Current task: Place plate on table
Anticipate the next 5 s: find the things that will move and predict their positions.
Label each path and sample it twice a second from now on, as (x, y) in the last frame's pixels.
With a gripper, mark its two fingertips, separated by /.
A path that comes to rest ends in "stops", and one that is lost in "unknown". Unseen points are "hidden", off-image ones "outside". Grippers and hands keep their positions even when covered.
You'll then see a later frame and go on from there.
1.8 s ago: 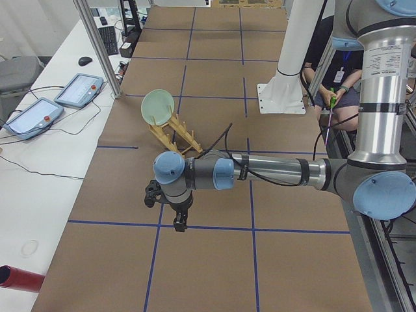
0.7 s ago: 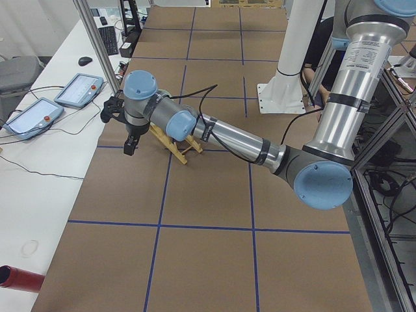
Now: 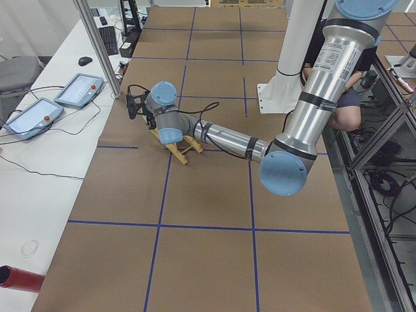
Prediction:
pale green plate: (157, 107) (157, 107) (157, 107) (157, 107) (157, 107) (156, 106) (153, 99) (149, 91) (162, 85) (184, 79) (199, 93)
robot's left gripper: (147, 124)/(144, 105) (152, 106)/(145, 88) (158, 100)/(150, 83) (158, 98)/(153, 85) (156, 96)/(153, 87) (153, 90)/(153, 89) (148, 83)/(148, 82) (144, 74)/(144, 73) (156, 59)/(155, 58) (182, 61)/(182, 60) (201, 77)/(200, 76)

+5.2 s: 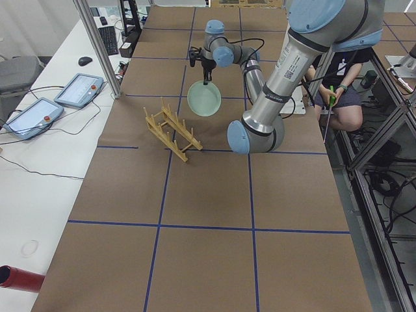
pale green plate: (204, 99) (206, 110) (207, 120) (208, 129) stops
robot's left gripper: (206, 87)/(206, 86) (211, 106)/(211, 105) (212, 113)/(213, 113) (209, 106)/(212, 100) (185, 89)/(191, 78) (153, 100)/(165, 89) (136, 146)/(151, 131) (166, 209)/(175, 187) (178, 226)/(185, 202) (183, 231)/(189, 206) (184, 232)/(189, 207)

